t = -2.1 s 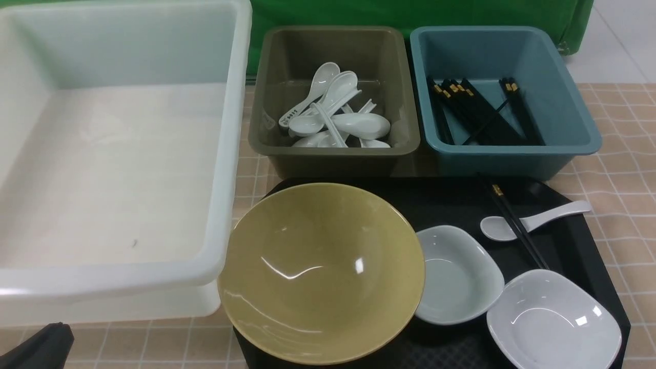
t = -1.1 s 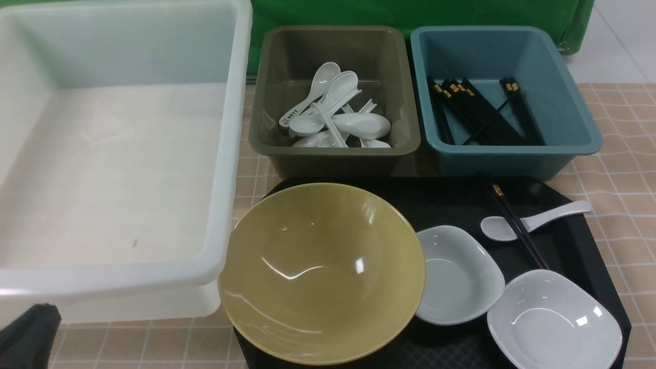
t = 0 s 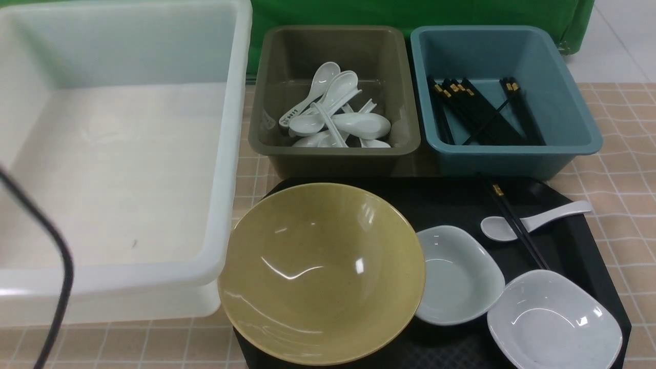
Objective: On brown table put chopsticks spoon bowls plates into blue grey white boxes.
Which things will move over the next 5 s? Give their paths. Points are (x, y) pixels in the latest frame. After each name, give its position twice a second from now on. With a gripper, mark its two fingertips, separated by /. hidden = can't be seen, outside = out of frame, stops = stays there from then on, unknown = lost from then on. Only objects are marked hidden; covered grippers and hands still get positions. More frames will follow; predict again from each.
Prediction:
large yellow bowl: (322, 274) (322, 274) (329, 279) (345, 293) (345, 293) (376, 280) (352, 177) (181, 43) (93, 155) (71, 177) (125, 165)
small white dish: (454, 275) (454, 275) (457, 271) (464, 263) (464, 263) (482, 249) (483, 244) stops
white soup spoon: (532, 220) (532, 220) (532, 220) (532, 220) (532, 220) (540, 219) (544, 222) stops
robot's left gripper: outside (287, 187)/(287, 187) (357, 302)/(357, 303) (441, 293)/(442, 294) (316, 186)/(336, 212) (330, 198)/(338, 208) (313, 123)/(314, 124) outside outside outside (58, 159)/(76, 154)
robot's right gripper: outside (653, 261)/outside (623, 261)/(627, 260) (622, 264)/(625, 263) (620, 267)/(623, 266) (620, 264)/(624, 263) stops

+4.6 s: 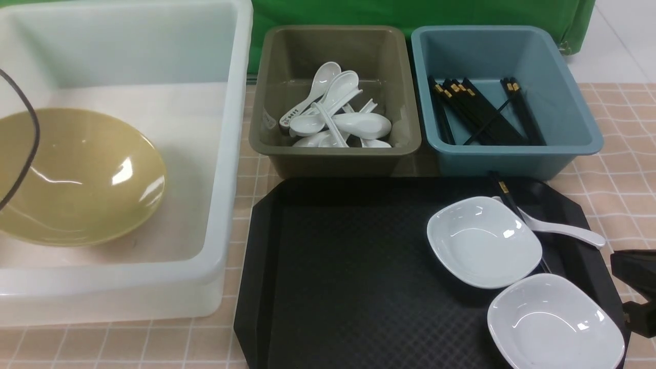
large yellow bowl: (70, 176) (138, 162) (110, 177) (81, 192) (57, 201) (57, 201) (57, 201) (40, 203) stops
small white dish: (556, 324) (556, 324) (556, 324) (556, 324) (556, 324) (556, 324) (556, 324) (556, 324) (538, 328) (446, 194) (310, 126)
robot's left gripper: outside (58, 170)/(70, 167) (86, 153)/(113, 146) (47, 215)/(77, 213) outside/(24, 146) (58, 110)/(74, 110) (188, 143)/(188, 143) (150, 172)/(151, 172) (84, 43)/(84, 43) outside outside
robot's right gripper: (619, 262)/(624, 261) (619, 262)/(624, 260) (619, 261)/(624, 259) (619, 260)/(624, 258) (612, 284)/(619, 281) (550, 295)/(588, 276) (540, 288)/(577, 271) (546, 289)/(582, 271) (550, 322)/(571, 312) (536, 215)/(541, 213) (212, 97)/(216, 93)

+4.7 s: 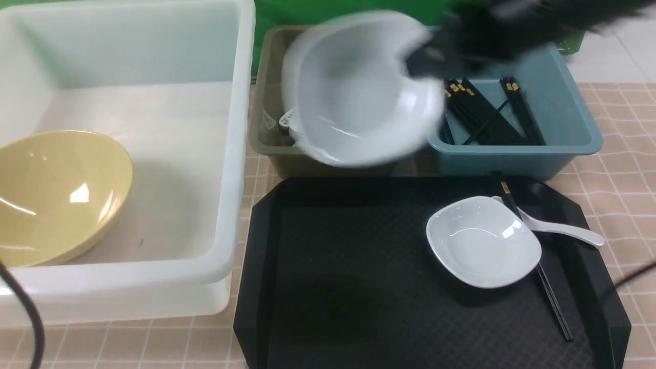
small white dish: (364, 89) (263, 158) (169, 223) (169, 228) (170, 233) stops
small white dish: (484, 242) (484, 242) (484, 242) (485, 242) (487, 243) (488, 243) (454, 251) (427, 256) (420, 218) (407, 191) (391, 235)
white soup spoon: (545, 223) hidden hidden hidden hidden (545, 223) (538, 213) (534, 206) stops
robot's right gripper: (396, 63)/(401, 61) (179, 148)/(181, 143) (190, 192)/(199, 170) (331, 62)/(363, 25) (486, 248)/(520, 236) (486, 221)/(519, 207) (469, 244)/(487, 235) (447, 247)/(461, 240) (448, 182)/(452, 179) (430, 146)/(435, 143) (411, 234)/(416, 232)

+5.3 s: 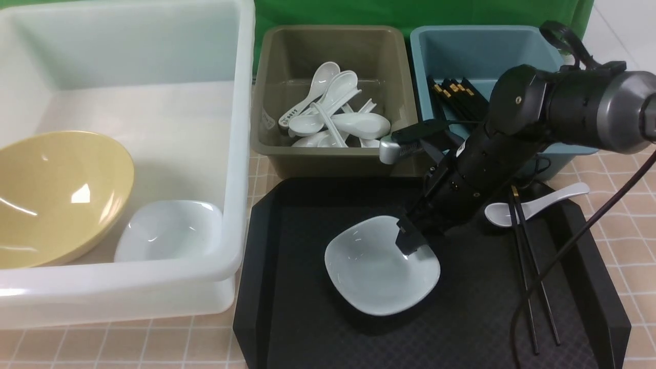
small white dish: (382, 265) (353, 198) (242, 184) (169, 229) (172, 241) stops
pair of black chopsticks: (530, 264) (530, 264) (530, 264) (530, 264) (530, 264) (530, 264) (528, 264) (512, 259) (498, 120) (471, 84) (473, 106)
white soup spoon: (534, 206) (534, 206) (534, 206) (534, 206) (534, 206) (534, 206) (530, 206) (502, 209) (495, 210) stops
robot's right gripper: (402, 247)/(426, 234) (393, 244)/(398, 241) (192, 81)/(195, 75) (180, 203)/(185, 181) (292, 52)/(324, 10) (501, 197)/(524, 187) (494, 234)/(532, 225) (493, 246)/(504, 244) (482, 135)/(493, 131) (455, 44)/(474, 37) (448, 200)/(469, 188)

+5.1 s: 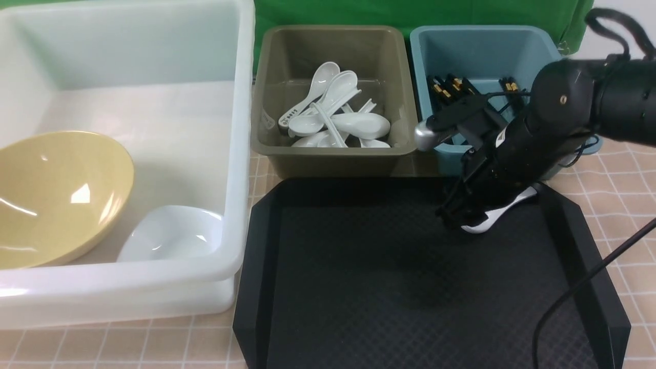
white soup spoon: (495, 210) (436, 169) (338, 100) (334, 127) (339, 128) stops
robot's left gripper: outside outside outside outside outside outside outside outside outside outside (41, 330)/(41, 330)
robot's right gripper: (445, 220)/(465, 206) (454, 233)/(463, 225) (330, 48)/(336, 42) (331, 85)/(350, 68) (511, 198)/(513, 195) (636, 283)/(639, 280) outside outside stops

